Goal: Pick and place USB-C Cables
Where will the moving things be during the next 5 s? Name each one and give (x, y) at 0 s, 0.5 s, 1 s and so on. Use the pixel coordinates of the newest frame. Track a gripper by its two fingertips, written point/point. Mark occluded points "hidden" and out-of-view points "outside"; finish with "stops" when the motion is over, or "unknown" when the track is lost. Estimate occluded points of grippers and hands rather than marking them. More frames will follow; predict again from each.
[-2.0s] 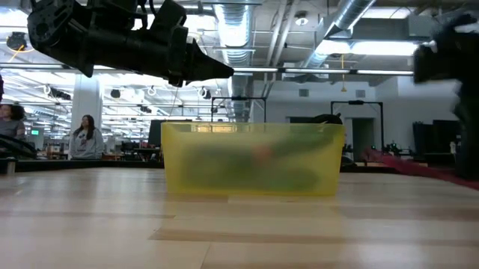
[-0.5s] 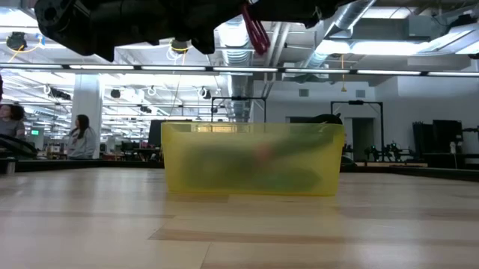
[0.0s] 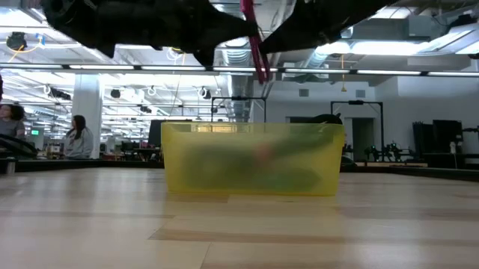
red coiled USB-C cable: (254, 35) (249, 77) (251, 70) (256, 65) (265, 68) (277, 75) (268, 89) (245, 103) hidden hidden hidden
robot's left gripper: (257, 31)/(257, 31) (251, 79)/(251, 79) (253, 74)/(253, 74) (259, 69)/(259, 68) (265, 51)/(265, 51) (265, 57)/(265, 57) (263, 95)/(263, 95) (240, 112)/(240, 112) (261, 96)/(260, 97) (278, 77)/(281, 79) (263, 49)/(267, 47)
robot's right gripper: (266, 48)/(267, 50) (304, 45)/(309, 43) (311, 41)/(317, 39) (332, 66)/(338, 65) (347, 63)/(352, 64) (347, 67)/(353, 68) (351, 72)/(356, 73) (353, 75)/(358, 76) (353, 75)/(358, 76) (360, 70)/(363, 71) (362, 60)/(365, 62)

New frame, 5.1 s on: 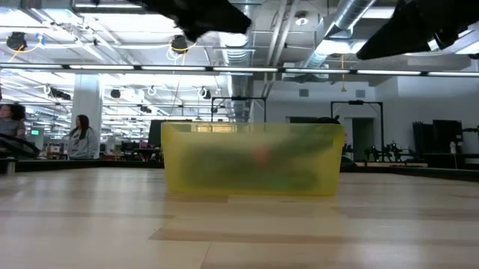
robot's left gripper: (252, 33)/(255, 29) (204, 21)/(205, 14) (207, 20)/(207, 12) (188, 9)/(189, 2) (164, 4)/outside (158, 13)/(157, 9) (157, 16)/(157, 16) (141, 11)/(141, 11) (138, 17)/(138, 17) (123, 9)/(123, 9) (122, 17)/(122, 17)
robot's right gripper: (359, 56)/(363, 58) (340, 59)/(344, 61) (290, 23)/(290, 26) outside outside outside (373, 10)/(373, 10) (384, 12)/(384, 12) (394, 22)/(394, 22) (398, 36)/(398, 36) (397, 38)/(397, 38)

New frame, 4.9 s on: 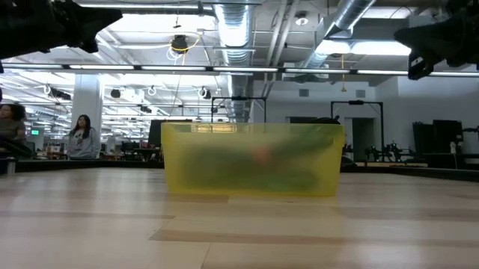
robot's left gripper: (121, 15)/(121, 15) (125, 30)/(125, 30) (128, 39)/(128, 39) (131, 50)/(131, 50) (129, 58)/(129, 58) (129, 69)/(129, 69) stops
robot's right gripper: (399, 34)/(399, 34) (395, 51)/(395, 51) (380, 61)/(380, 61) (385, 69)/(383, 70) stops

